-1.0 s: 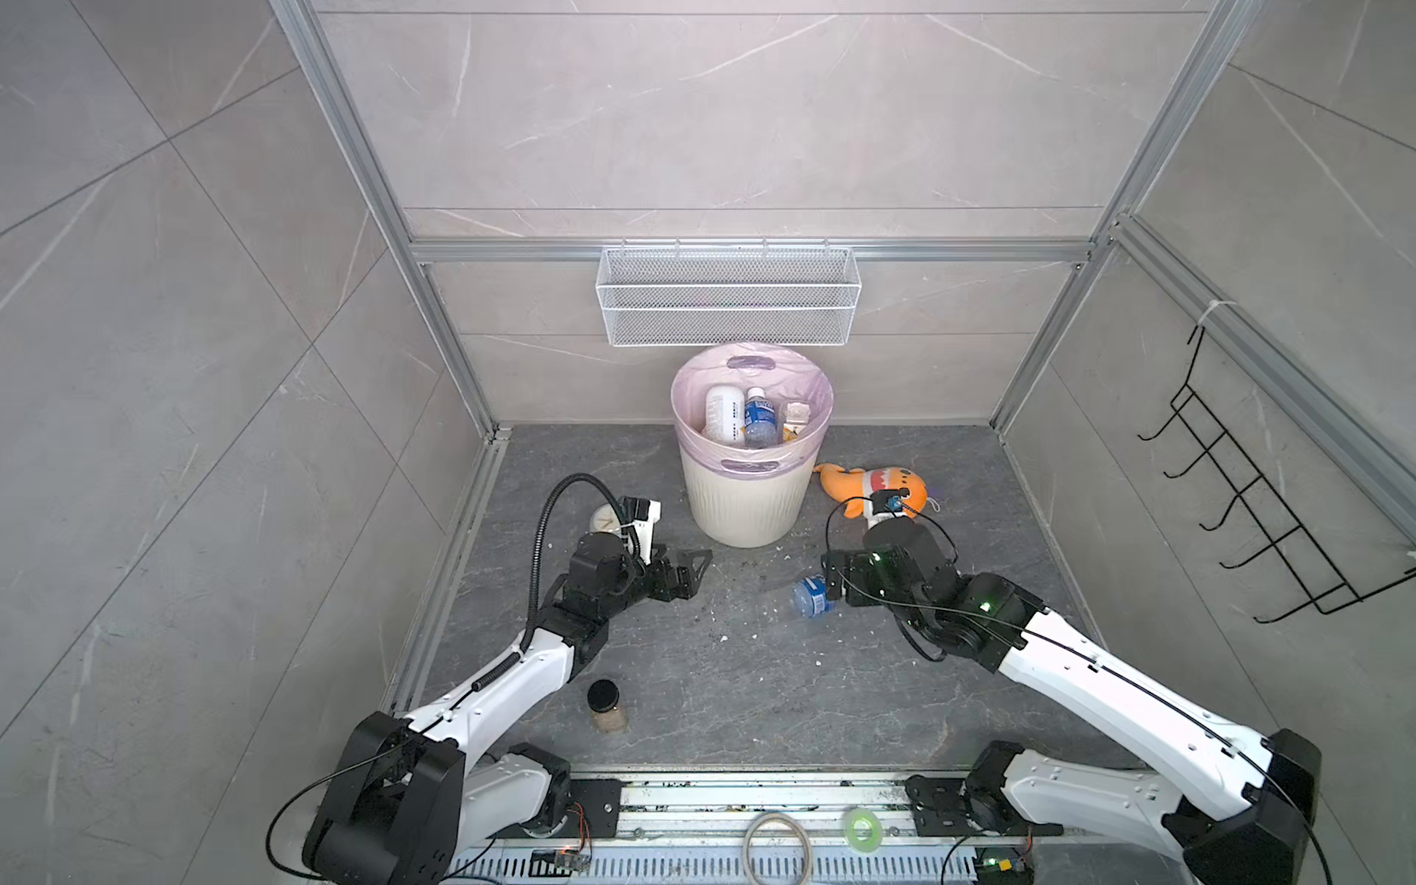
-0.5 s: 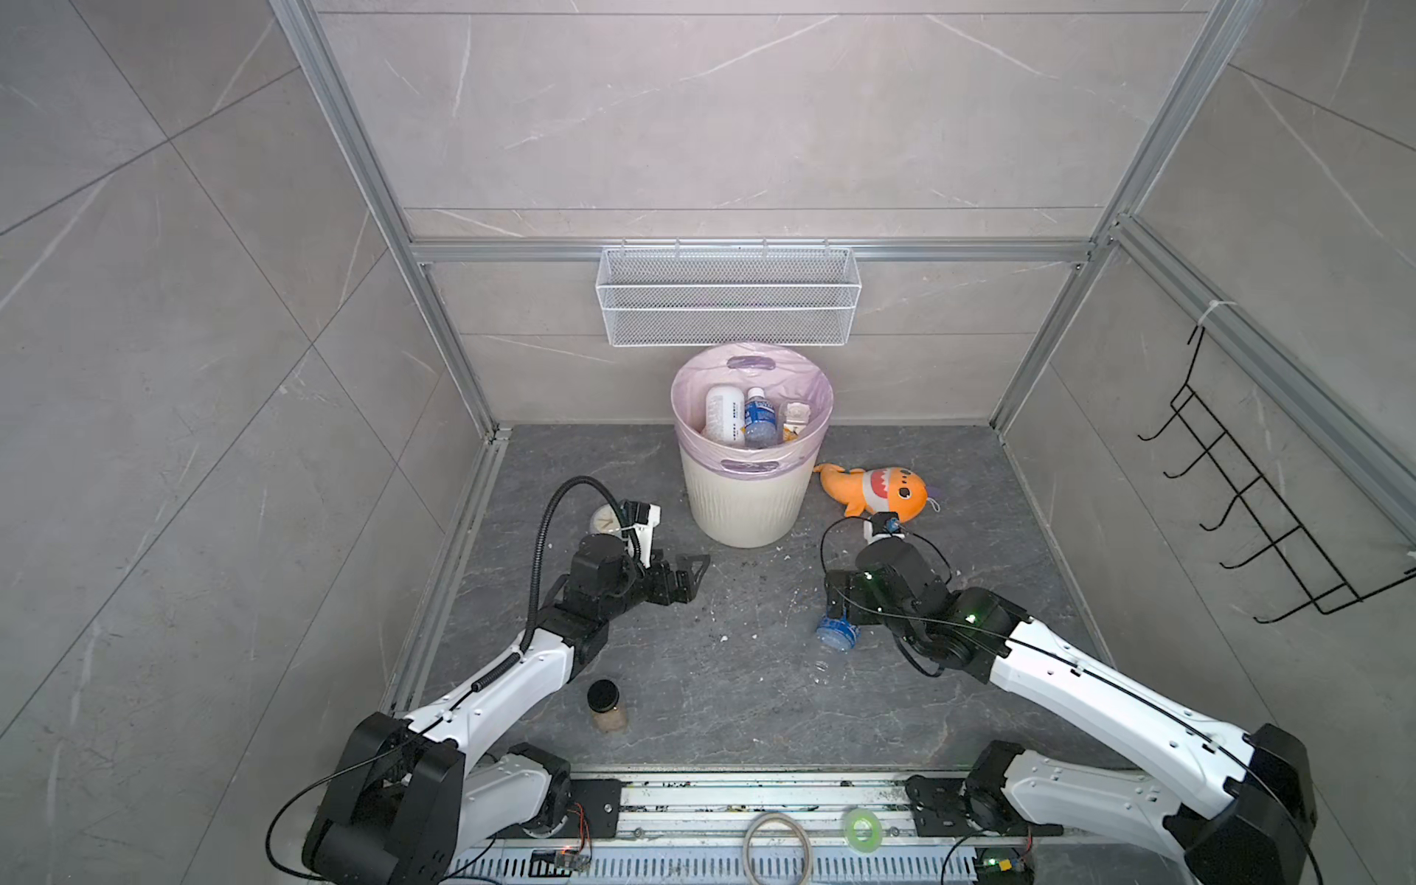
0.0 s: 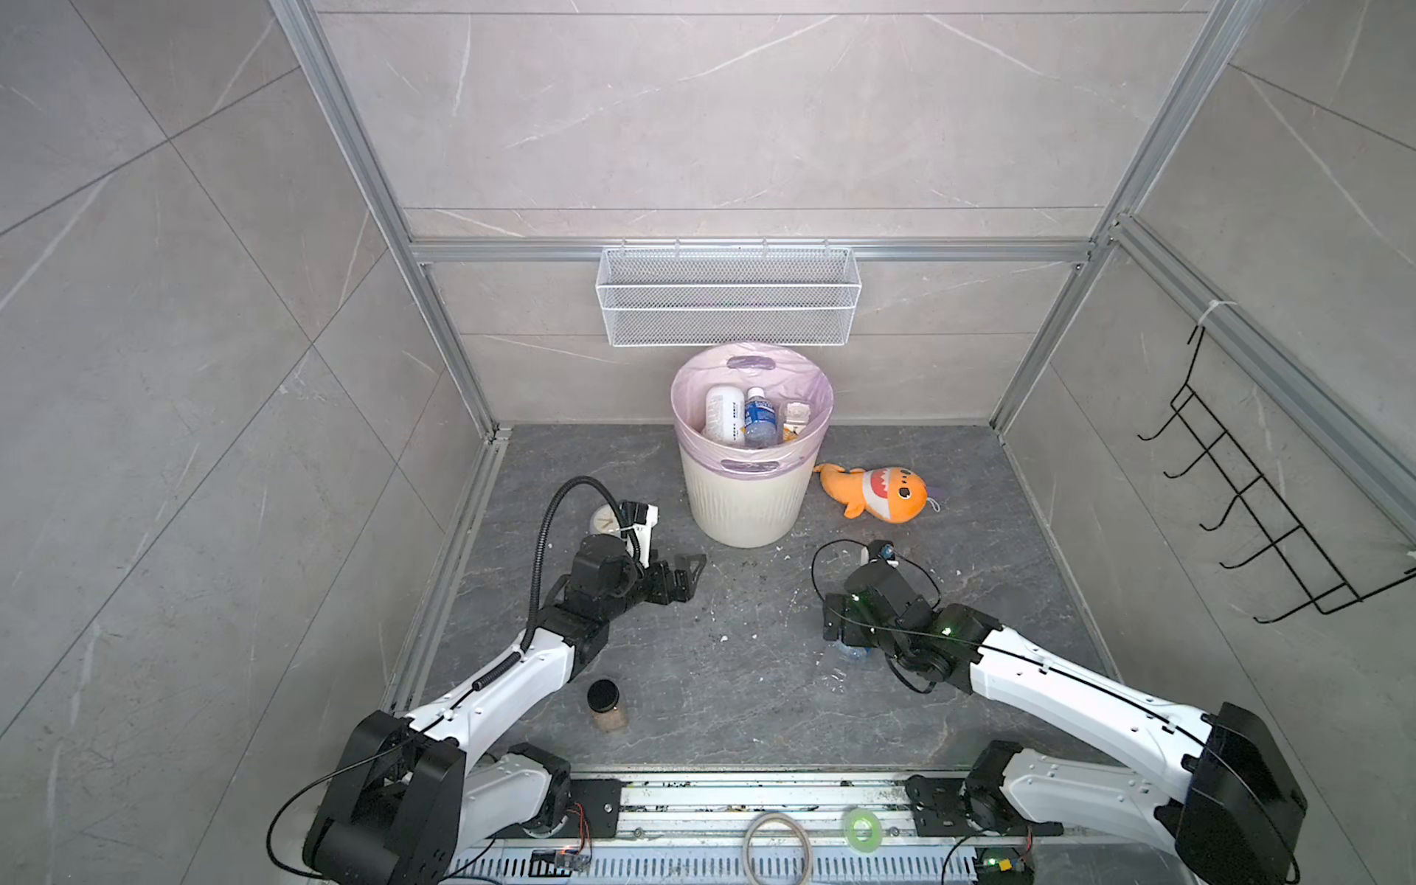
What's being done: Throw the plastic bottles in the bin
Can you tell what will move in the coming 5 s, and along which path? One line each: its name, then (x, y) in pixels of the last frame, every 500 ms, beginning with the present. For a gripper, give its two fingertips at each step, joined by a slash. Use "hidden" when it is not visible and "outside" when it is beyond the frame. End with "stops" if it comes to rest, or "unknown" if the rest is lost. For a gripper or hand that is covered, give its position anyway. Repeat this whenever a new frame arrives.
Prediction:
clear plastic bottle with blue label: (850, 635) hidden hidden (827, 596) (815, 509) (772, 391) (737, 415) stops
left gripper: (704, 558)/(690, 597) (704, 559)/(690, 599) (704, 562)/(691, 600) (704, 564)/(693, 602) (704, 564)/(693, 602) (704, 564)/(693, 602) (703, 563)/(691, 601) (697, 560)/(686, 597) (674, 554)/(668, 590) (649, 558)/(647, 593) (630, 571)/(628, 603)
right gripper: (828, 604)/(830, 639) (812, 629)/(814, 663) (812, 634)/(821, 658) (811, 617)/(847, 606) (799, 520)/(828, 518) (767, 335)/(763, 370) (792, 424)/(792, 462) (850, 511)/(850, 546) (876, 545)/(876, 577) (870, 560)/(870, 591) (872, 557)/(872, 587)

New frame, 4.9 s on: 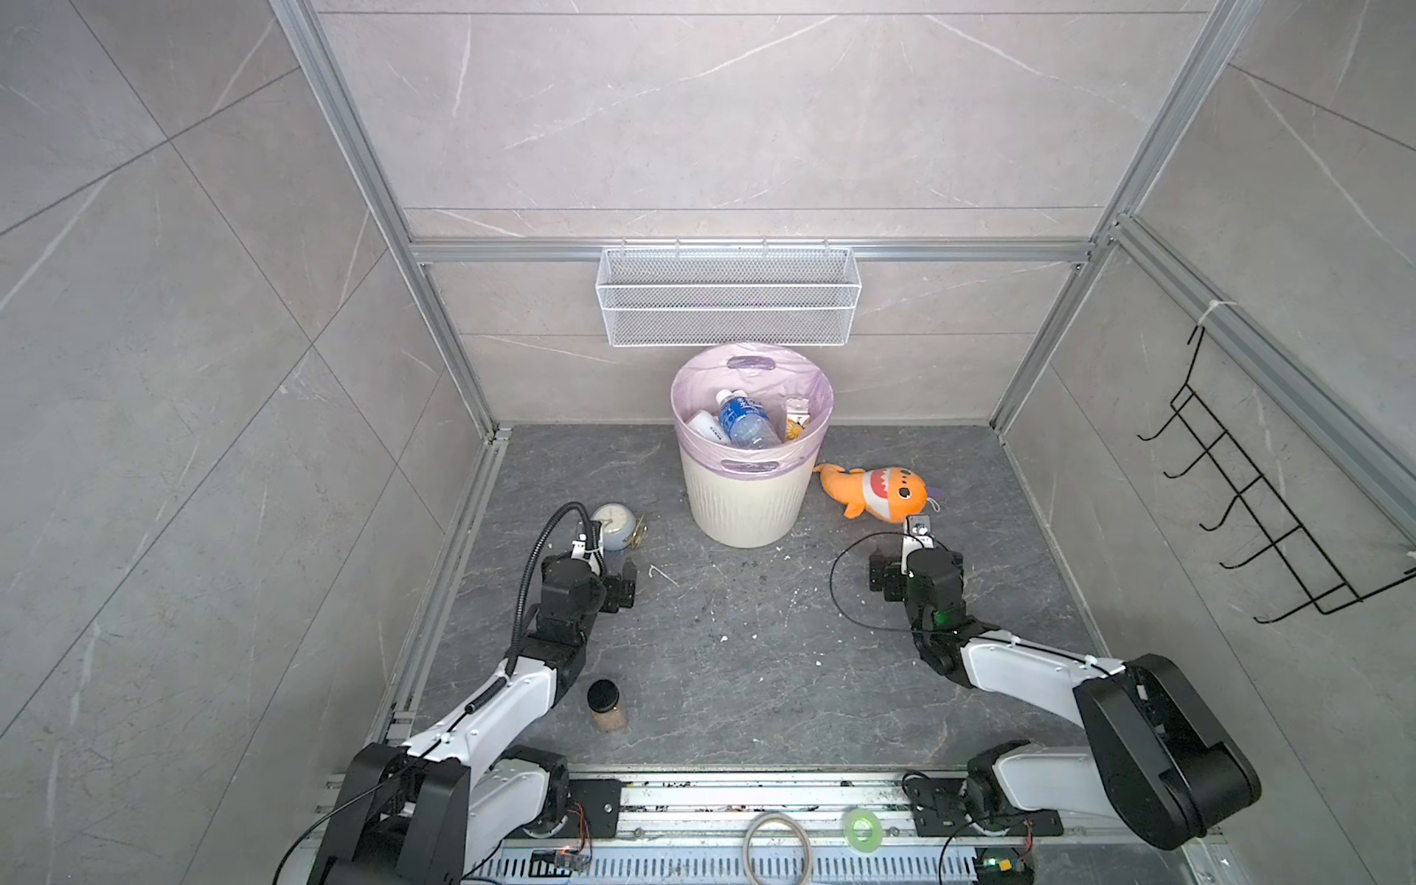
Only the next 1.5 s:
left gripper: (635, 571)/(633, 604) (617, 571)/(614, 600) (608, 575)/(606, 602) (599, 568)/(597, 593)

